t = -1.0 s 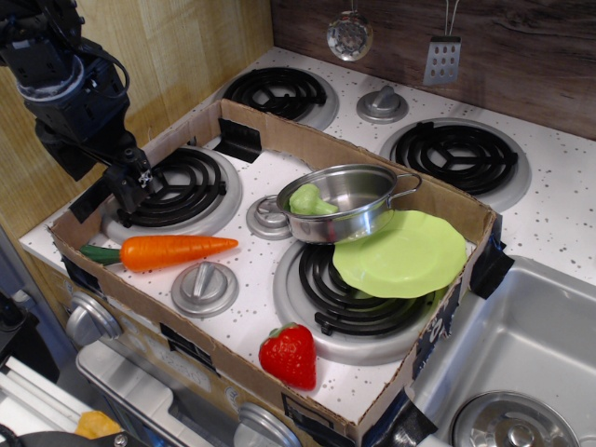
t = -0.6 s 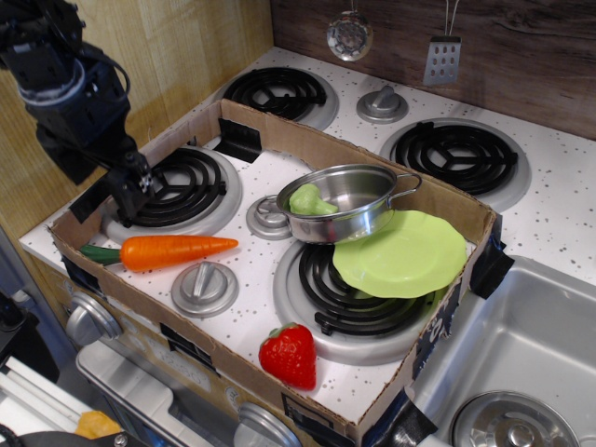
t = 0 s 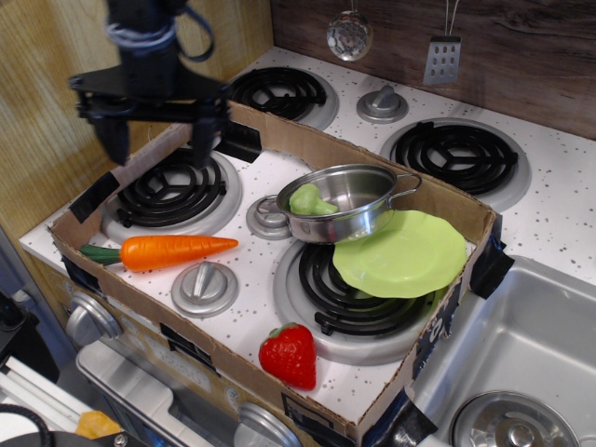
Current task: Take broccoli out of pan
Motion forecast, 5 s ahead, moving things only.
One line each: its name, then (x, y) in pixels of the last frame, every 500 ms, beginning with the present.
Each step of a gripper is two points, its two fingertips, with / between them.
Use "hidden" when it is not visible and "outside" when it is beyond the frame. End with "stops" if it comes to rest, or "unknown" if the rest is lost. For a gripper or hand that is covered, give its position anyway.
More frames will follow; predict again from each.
green toy broccoli: (311, 202) (311, 202) (311, 202) (311, 202) (311, 202) (313, 201) (318, 200) (315, 198) (312, 196) (259, 133) (195, 107)
small steel pan: (338, 203) (338, 203) (338, 203) (338, 203) (338, 203) (334, 201) (331, 203) (329, 206) stops
black robot gripper: (119, 163)/(199, 167) (188, 156)/(260, 135) (250, 170)/(311, 148) (278, 185)/(338, 168) (287, 196)/(346, 175) (289, 205)/(345, 182) (295, 221)/(350, 197) (292, 215)/(340, 195) (290, 210)/(330, 193) (236, 150)/(279, 131) (170, 122)/(218, 109)

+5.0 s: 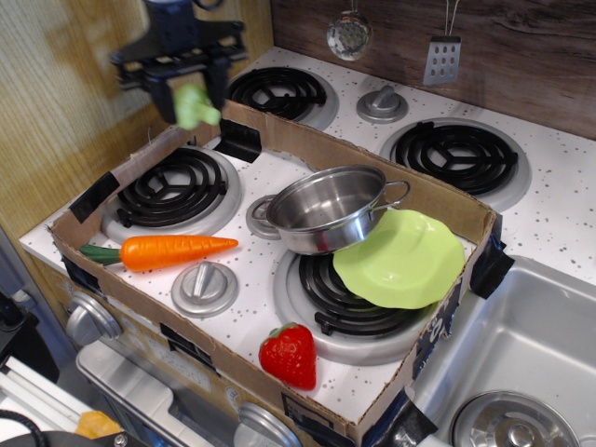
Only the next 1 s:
green toy broccoli: (195, 107) (215, 130) (227, 141)
black robot gripper: (170, 122)/(218, 109) (192, 147)/(238, 133) (205, 156)/(248, 144)

